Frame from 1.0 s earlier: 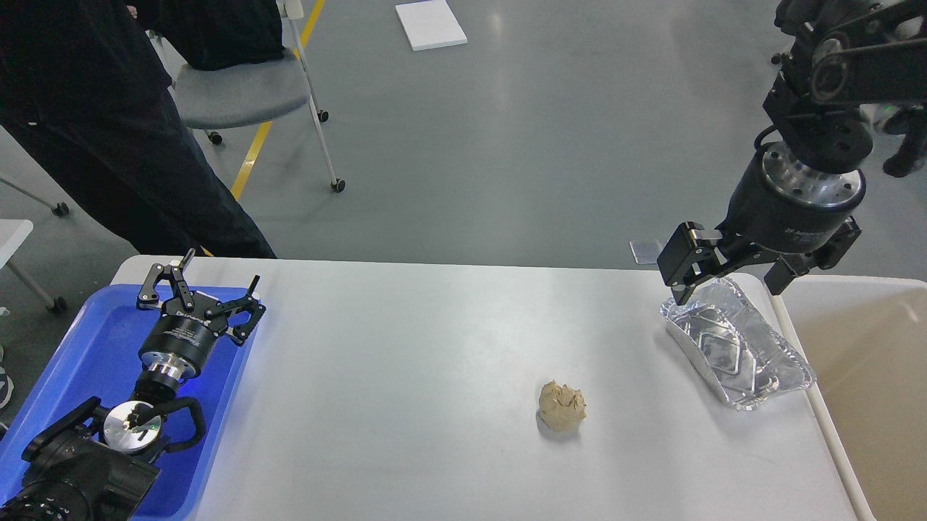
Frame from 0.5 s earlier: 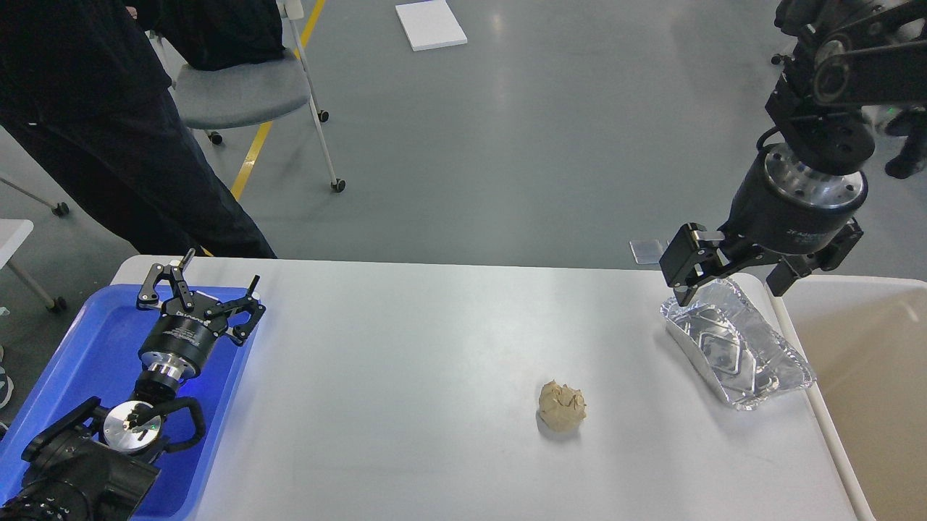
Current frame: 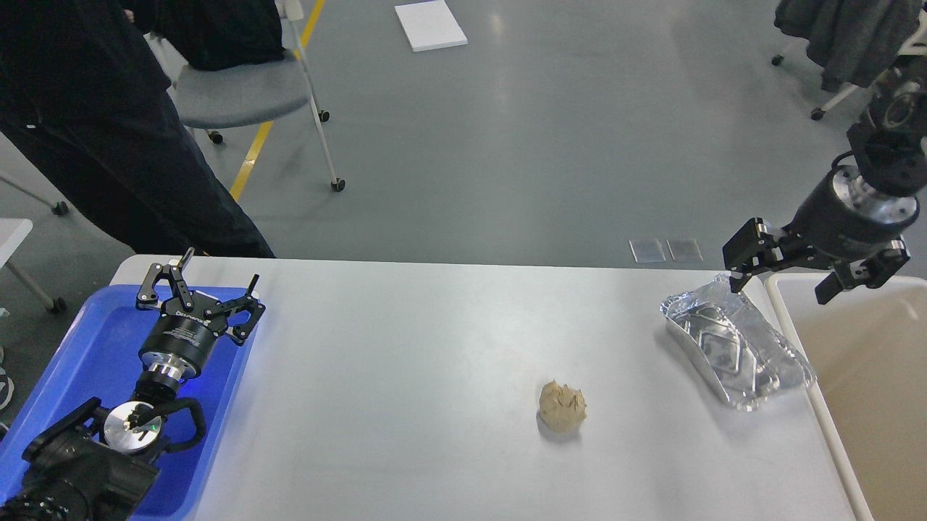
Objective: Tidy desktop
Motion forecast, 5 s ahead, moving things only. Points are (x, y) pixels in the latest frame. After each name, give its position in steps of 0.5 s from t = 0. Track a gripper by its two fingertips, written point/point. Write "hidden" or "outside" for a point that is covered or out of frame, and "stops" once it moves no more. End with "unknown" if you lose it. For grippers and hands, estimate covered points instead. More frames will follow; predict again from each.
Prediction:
aluminum foil tray: (736, 344) (736, 344) (736, 344) (736, 344) (734, 344) (729, 344) (712, 359) (746, 328) (823, 268) (905, 211) hidden
robot's right gripper: (715, 283)/(792, 293) (793, 334)/(865, 358) (795, 347)/(861, 376) (765, 354)/(824, 386) (753, 366)/(801, 395) (767, 390)/(767, 390) (757, 387)/(757, 387) (764, 363)/(764, 363) (860, 292)/(860, 292) outside outside

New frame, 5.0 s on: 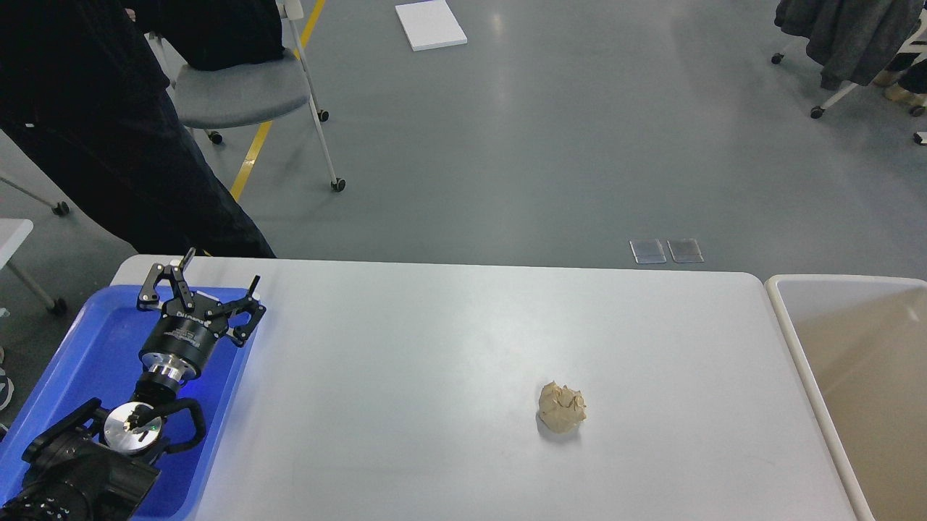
robot's right gripper: outside outside outside outside outside outside (897, 174)/outside (843, 157)/(912, 191) (748, 216)/(827, 221) (713, 309)/(795, 297) (653, 348)/(731, 338)

